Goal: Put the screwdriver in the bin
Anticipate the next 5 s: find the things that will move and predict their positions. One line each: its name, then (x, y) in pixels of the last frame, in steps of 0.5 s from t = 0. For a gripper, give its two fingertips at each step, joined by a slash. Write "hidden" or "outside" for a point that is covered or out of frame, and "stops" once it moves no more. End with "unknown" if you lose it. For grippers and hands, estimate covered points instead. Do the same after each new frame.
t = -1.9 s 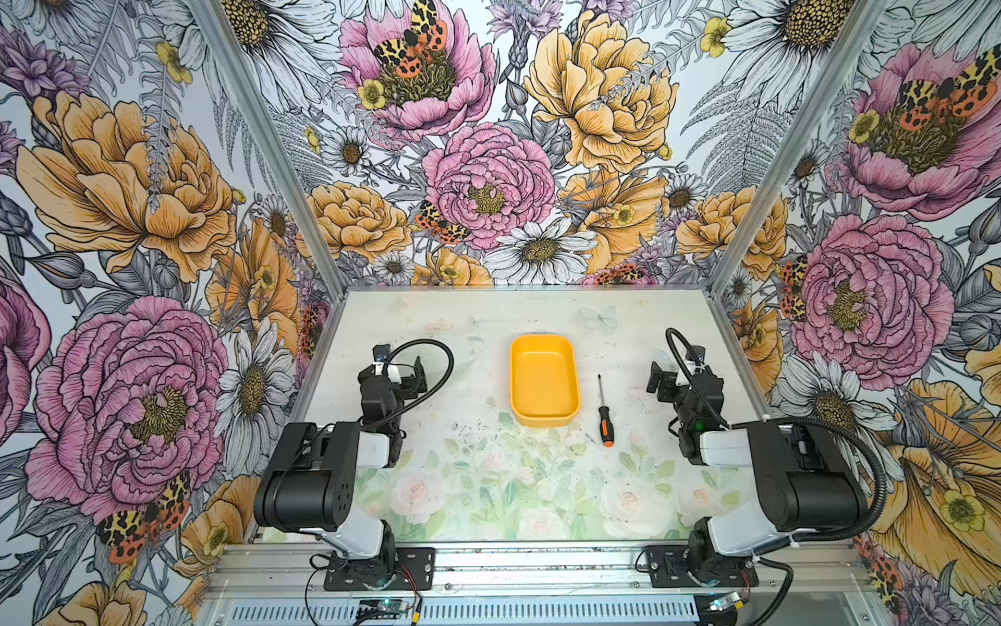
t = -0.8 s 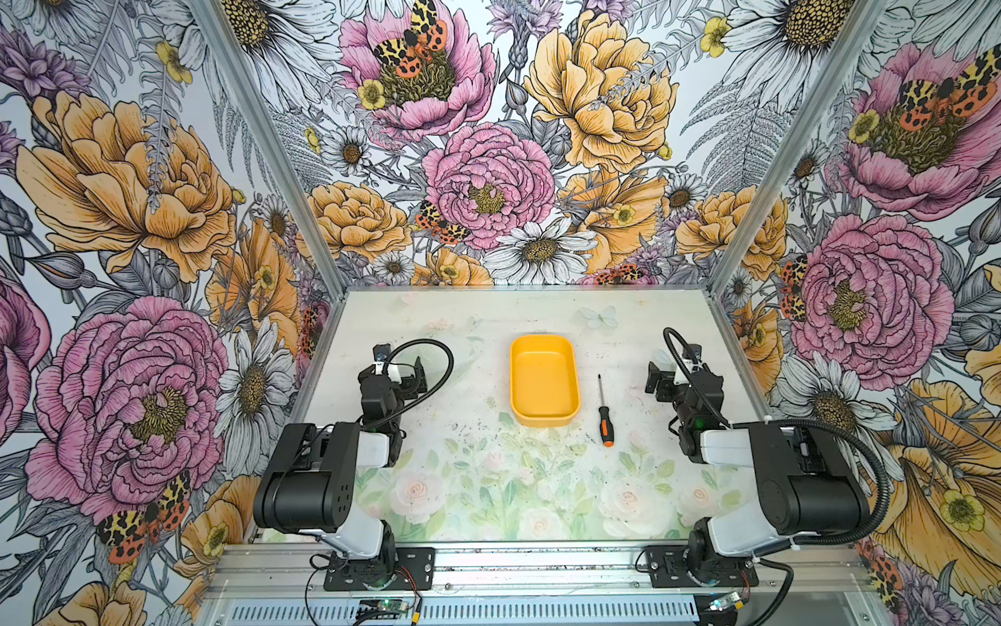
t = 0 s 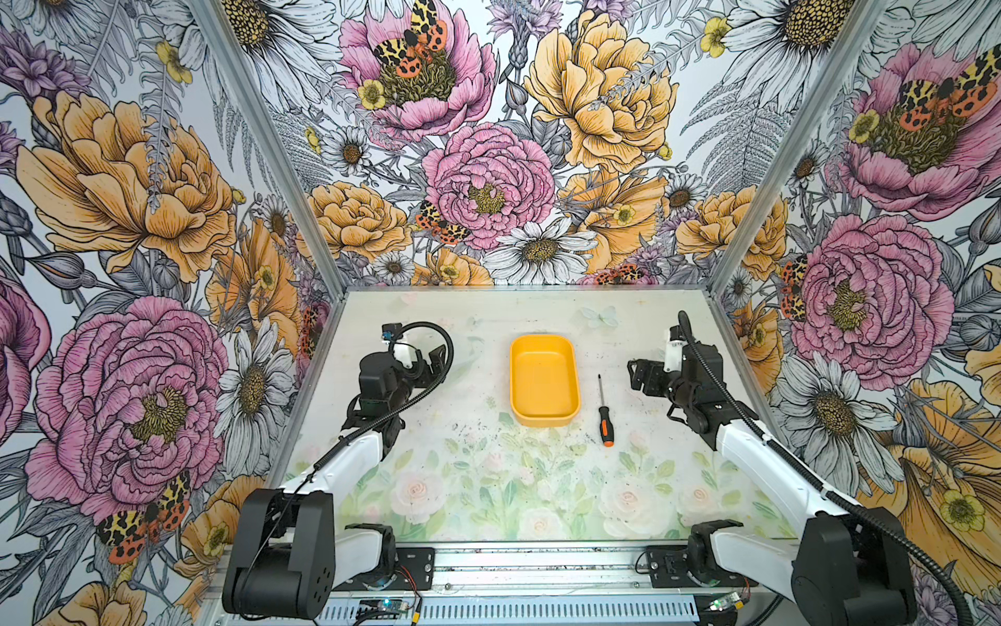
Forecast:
black and orange screwdriver: (605, 415) (605, 415) (605, 415) (605, 414) (605, 413) (605, 412) (594, 388) (581, 358) (558, 341) (551, 370) (548, 381)
left gripper: (415, 346)/(443, 344) (455, 360)/(469, 362) (458, 364)/(472, 365) stops
right gripper: (629, 363)/(648, 360) (599, 405)/(612, 394) (596, 416)/(612, 410) (598, 421)/(613, 417) (599, 421)/(613, 417) (600, 421)/(613, 418) (589, 402)/(601, 400) (574, 379)/(586, 377) (549, 367)/(562, 366) (543, 390)/(557, 388) (540, 400)/(554, 398)

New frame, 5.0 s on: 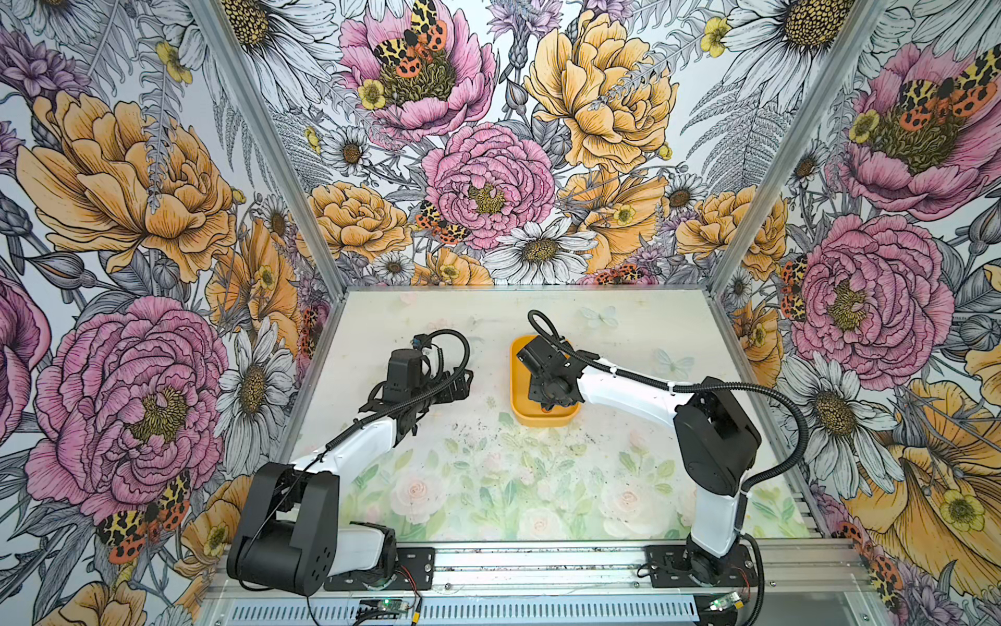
left gripper: (460, 368)/(474, 371) (460, 368)/(474, 371) (460, 368)/(474, 371) (460, 369)/(474, 372) (461, 371)/(475, 374) (461, 371)/(475, 374) (456, 365)/(472, 370) (428, 351)/(453, 358) (390, 359)/(425, 357) (387, 361)/(422, 359) (382, 358)/(418, 356)
right gripper: (540, 401)/(554, 399) (540, 402)/(554, 401) (540, 404)/(554, 402) (536, 403)/(558, 401) (531, 397)/(565, 397) (539, 389)/(572, 388) (579, 377)/(603, 375) (642, 360)/(662, 360) (665, 362)/(695, 362) stops

